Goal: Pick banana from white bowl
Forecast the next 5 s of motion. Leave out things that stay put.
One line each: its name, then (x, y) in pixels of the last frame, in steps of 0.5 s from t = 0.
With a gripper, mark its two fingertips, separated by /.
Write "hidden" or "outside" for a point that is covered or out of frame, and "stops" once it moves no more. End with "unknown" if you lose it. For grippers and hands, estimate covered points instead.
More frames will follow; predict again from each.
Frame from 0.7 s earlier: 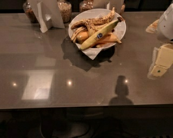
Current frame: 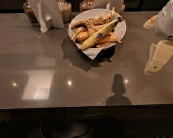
robot gripper: (147, 74)/(144, 26) (138, 62)/(136, 12) (125, 53)/(122, 1) (114, 52)/(106, 5) (102, 51)/(90, 8) (96, 47)/(88, 17) (94, 44)/(89, 23) (96, 45)/(92, 24) (99, 45)/(95, 25) (102, 44)/(98, 25) (104, 40)/(100, 24)

